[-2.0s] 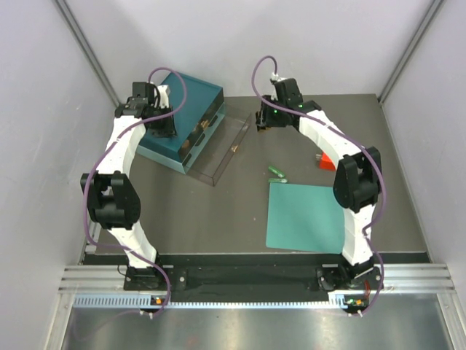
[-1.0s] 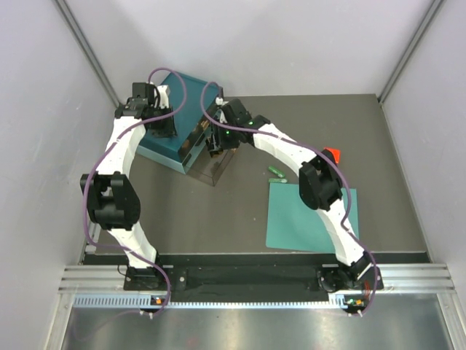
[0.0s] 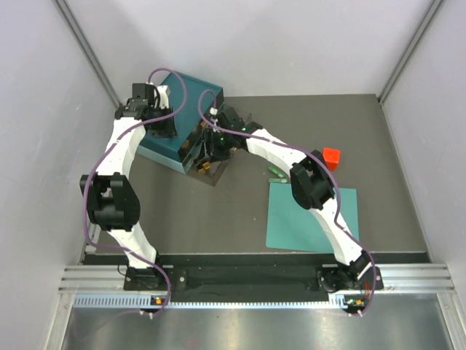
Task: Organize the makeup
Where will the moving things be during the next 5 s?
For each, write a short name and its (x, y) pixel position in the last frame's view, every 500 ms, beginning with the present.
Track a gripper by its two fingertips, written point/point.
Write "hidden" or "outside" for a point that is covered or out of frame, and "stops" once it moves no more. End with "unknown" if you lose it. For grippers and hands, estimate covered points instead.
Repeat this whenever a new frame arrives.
green tube: (276, 171) (276, 171) (276, 171) (276, 171) (276, 171) (277, 171) (270, 164) (244, 132) (217, 146) (215, 161) (216, 161)
robot's right gripper: (199, 161)/(209, 162) (207, 148)/(219, 146) (257, 163)/(271, 155) (274, 163)/(286, 157) (271, 170)/(283, 164) (274, 175)/(281, 172) (271, 164)/(273, 164) (245, 134)/(247, 134) (218, 149)/(219, 149) (208, 157)/(220, 155) (233, 154)/(247, 147)

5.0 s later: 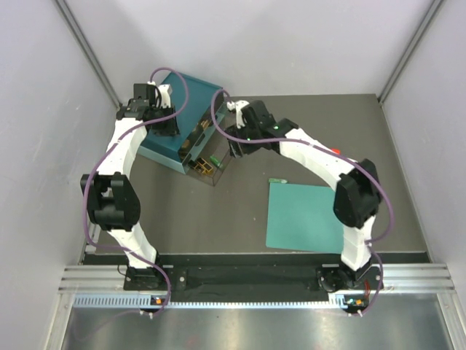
light green tube: (277, 180) (277, 180) (277, 180) (283, 179) (286, 172) (265, 148) (237, 141) (218, 154) (213, 167) stops
robot's right gripper: (233, 154)/(247, 147) (260, 177)/(273, 168) (268, 182)/(280, 174) (280, 174)/(290, 169) (287, 171)/(289, 170) (270, 147)/(273, 146) (232, 123)/(234, 122) (211, 149)/(214, 149) (208, 148)/(218, 147) (231, 130)/(236, 129) (241, 155)/(241, 155)

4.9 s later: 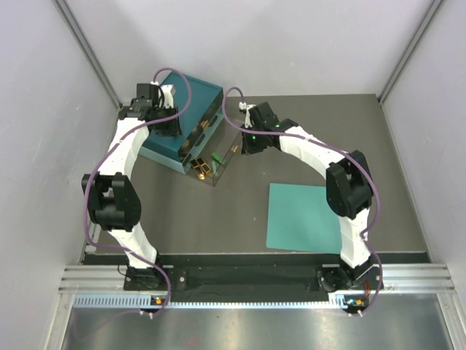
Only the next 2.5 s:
black and gold makeup case: (201, 168) (199, 168) (190, 165) (181, 160) hidden hidden
green tube: (218, 157) (215, 157) (203, 152) hidden hidden hidden
light green tube: (214, 168) (212, 166) (199, 159) hidden hidden hidden
clear drawer with gold handle: (220, 145) (216, 144) (204, 139) (193, 134) stops
robot's left gripper: (176, 135)/(182, 135) (176, 135)/(182, 135) (177, 135)/(183, 135) (177, 135)/(183, 135) (173, 135)/(184, 134) (174, 109)/(196, 105)
robot's right gripper: (243, 153)/(243, 153) (235, 165)/(235, 165) (213, 149)/(213, 149) (200, 146)/(201, 146) (217, 141)/(218, 141) (277, 101)/(293, 104)

